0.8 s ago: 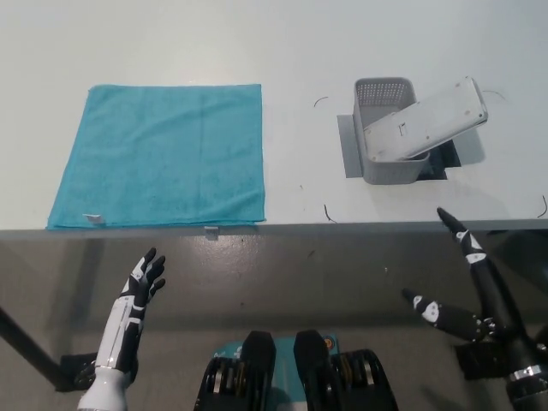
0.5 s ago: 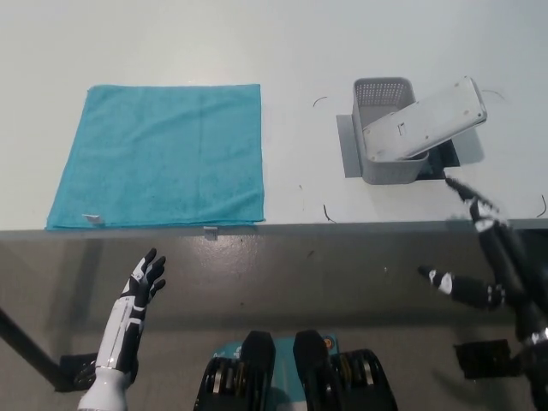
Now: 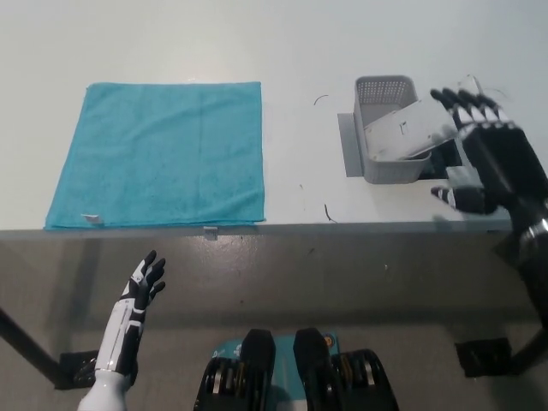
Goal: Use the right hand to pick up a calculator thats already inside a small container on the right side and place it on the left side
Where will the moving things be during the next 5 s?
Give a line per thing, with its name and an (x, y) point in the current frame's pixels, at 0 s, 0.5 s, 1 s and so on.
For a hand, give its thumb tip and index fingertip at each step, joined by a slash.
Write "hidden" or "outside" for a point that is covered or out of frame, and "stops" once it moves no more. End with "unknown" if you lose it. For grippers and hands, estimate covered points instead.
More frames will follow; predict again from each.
white calculator: (425, 122) (425, 122) (425, 122) (425, 122) (433, 121) (436, 119) (438, 51) (390, 3) (242, 31) (151, 46) (158, 93)
left robot hand: (143, 261) (141, 260) (140, 259) (142, 260) (143, 262) (142, 262) (142, 255) (141, 249) (140, 247) (134, 247) (131, 264)
right robot hand: (432, 190)/(432, 92) (452, 164)/(434, 74) (466, 143)/(434, 61) (454, 140)/(418, 64) (441, 147)/(417, 89) (441, 149)/(419, 93) (435, 75)/(427, 40) (384, 28)/(378, 0) (248, 64)/(222, 9) (158, 78)/(127, 14) (159, 122)/(137, 65)

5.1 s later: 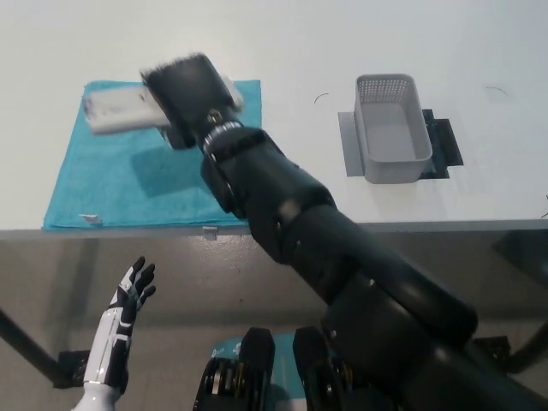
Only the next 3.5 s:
white calculator: (163, 104) (199, 153) (213, 173) (214, 175) (217, 187) stops
left robot hand: (131, 268) (136, 284) (140, 285) (141, 287) (143, 291) (145, 296) (148, 289) (156, 238)
right robot hand: (163, 133)/(143, 78) (196, 175)/(183, 121) (210, 194)/(192, 119) (207, 182)/(195, 112) (221, 170)/(215, 107) (299, 195)/(301, 122) (330, 239)/(338, 158) (353, 223)/(372, 116)

